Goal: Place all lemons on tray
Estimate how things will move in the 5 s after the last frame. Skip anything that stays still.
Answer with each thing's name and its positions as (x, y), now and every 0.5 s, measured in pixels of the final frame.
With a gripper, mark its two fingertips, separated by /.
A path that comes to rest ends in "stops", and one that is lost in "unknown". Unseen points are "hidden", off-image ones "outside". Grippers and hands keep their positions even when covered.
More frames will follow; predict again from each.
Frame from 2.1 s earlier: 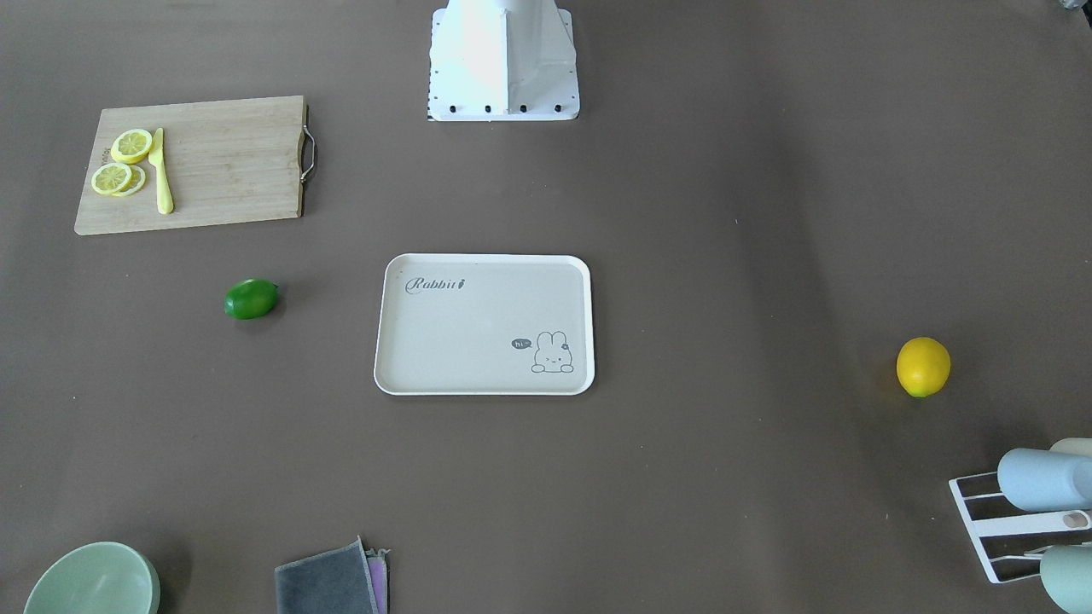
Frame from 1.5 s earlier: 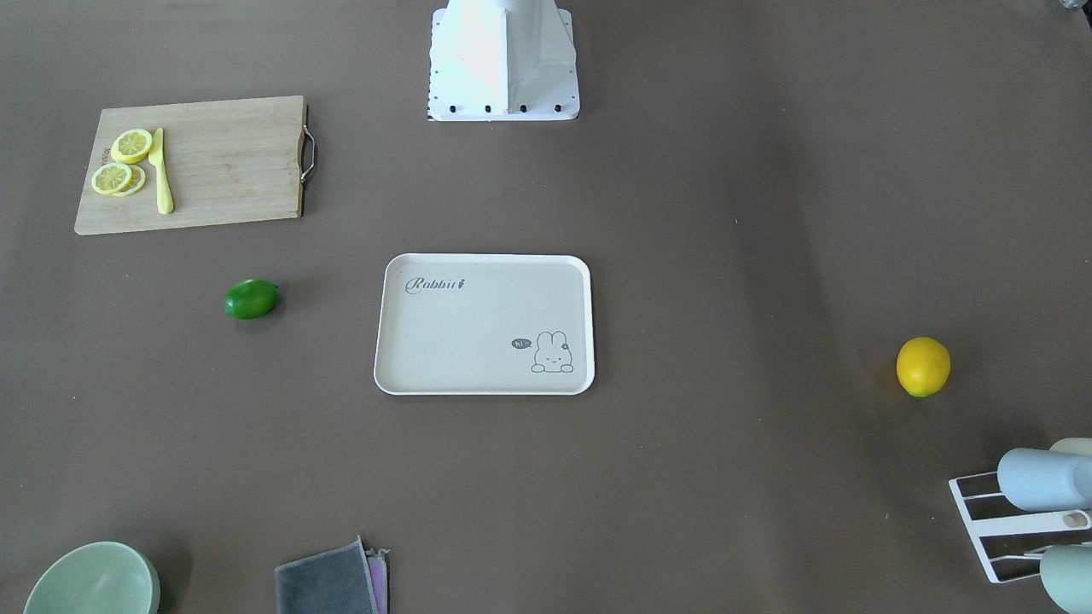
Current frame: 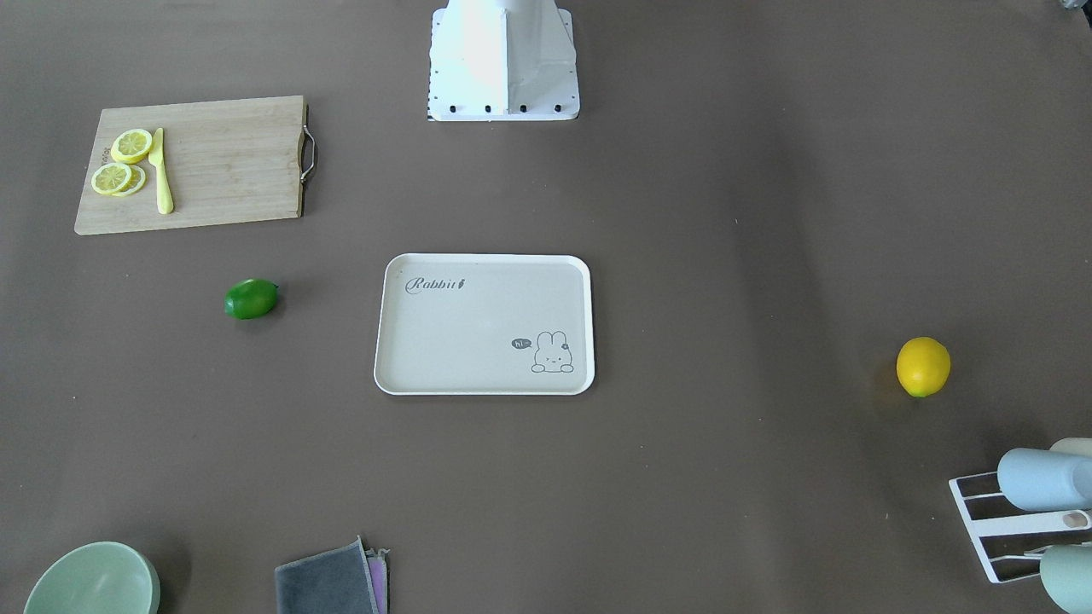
robot's left gripper: outside outside outside (1070, 304)/(1008, 298) (1021, 367)/(955, 361) (994, 378)/(933, 372) (971, 379)/(911, 372) (961, 381)/(901, 374) (955, 382)/(896, 375) (939, 381)/(897, 374) (957, 359)/(912, 352)
robot's right gripper: outside outside outside outside outside outside (5, 236)/outside (71, 247)/(1, 250) (118, 246)/(50, 252) (132, 244)/(64, 251) (163, 248)/(96, 252)

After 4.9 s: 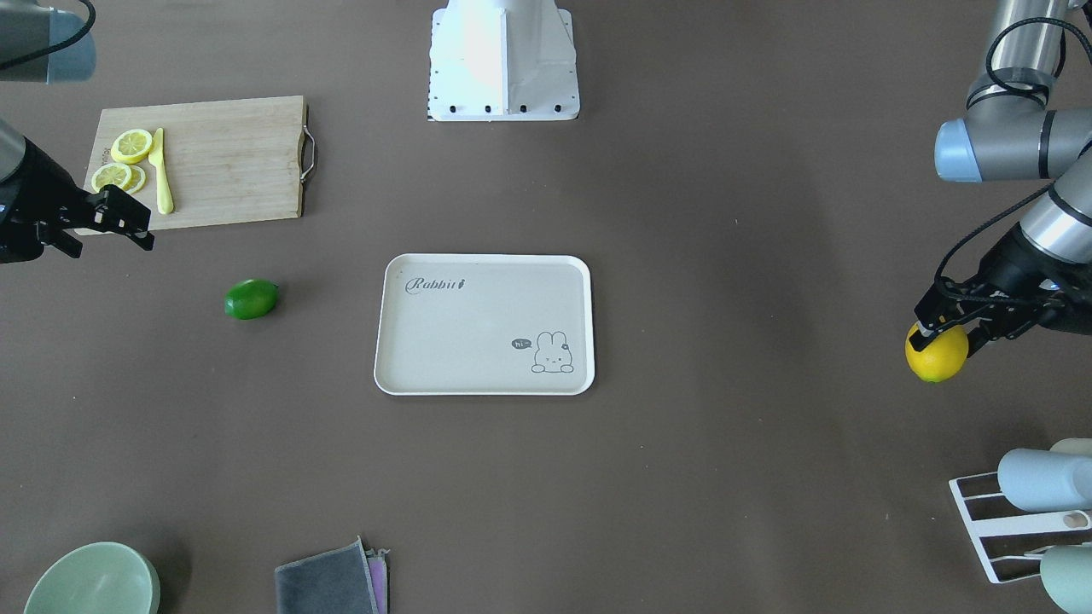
yellow lemon: (937, 350) (866, 348) (796, 347) (724, 341) (649, 329) (616, 319) (591, 308) (568, 299) (558, 300) (552, 303) (549, 310)
green lime: (251, 298) (251, 298) (251, 298) (249, 299) (245, 300) (244, 303) (244, 307) (248, 310) (333, 295) (392, 290) (412, 299)
robot's left gripper: (957, 369)/(914, 362) (948, 350)/(902, 344) (861, 359)/(816, 356) (712, 352)/(666, 349) (661, 339)/(616, 337) (622, 321)/(577, 319) (596, 311)/(550, 309) (589, 307)/(543, 305) (578, 302)/(534, 301) (573, 313)/(531, 314) (567, 317)/(520, 318)
robot's right gripper: (149, 244)/(81, 251) (219, 262)/(156, 255) (261, 283)/(204, 267) (260, 295)/(205, 275) (270, 299)/(217, 278) (278, 298)/(231, 279) (274, 300)/(235, 285) (265, 310)/(235, 298) (336, 302)/(304, 292) (427, 282)/(393, 277) (457, 296)/(424, 291)

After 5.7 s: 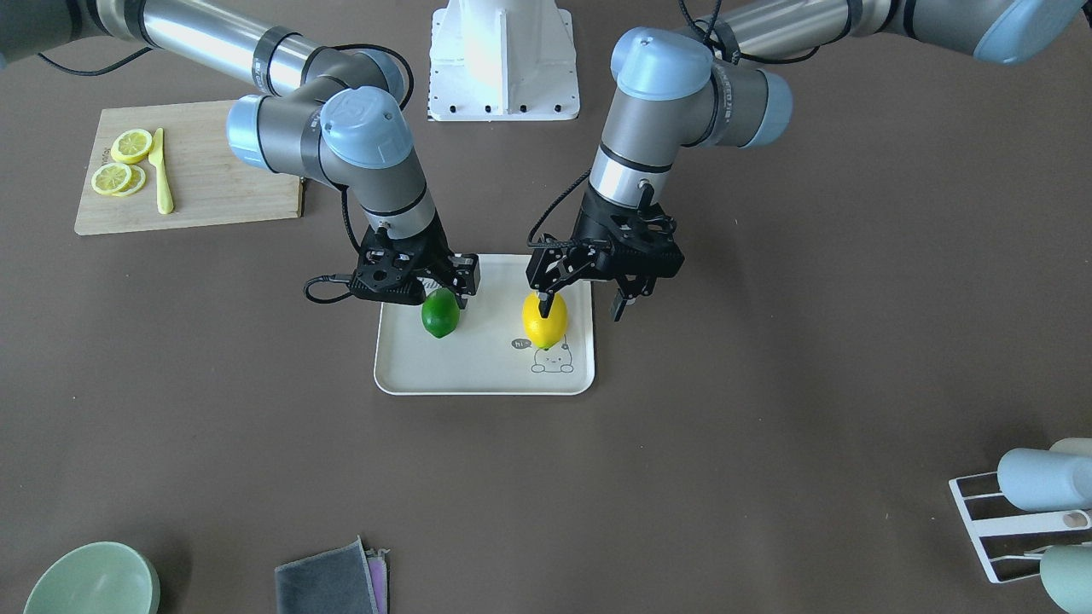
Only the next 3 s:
robot's left gripper: (605, 325)/(539, 320) (703, 321)/(632, 308) (825, 325)/(753, 316) (934, 305)/(867, 300) outside/(1056, 253) outside outside
robot's right gripper: (460, 308)/(423, 303) (427, 313)/(363, 312) (266, 322)/(188, 336) (135, 313)/(47, 335) outside outside outside

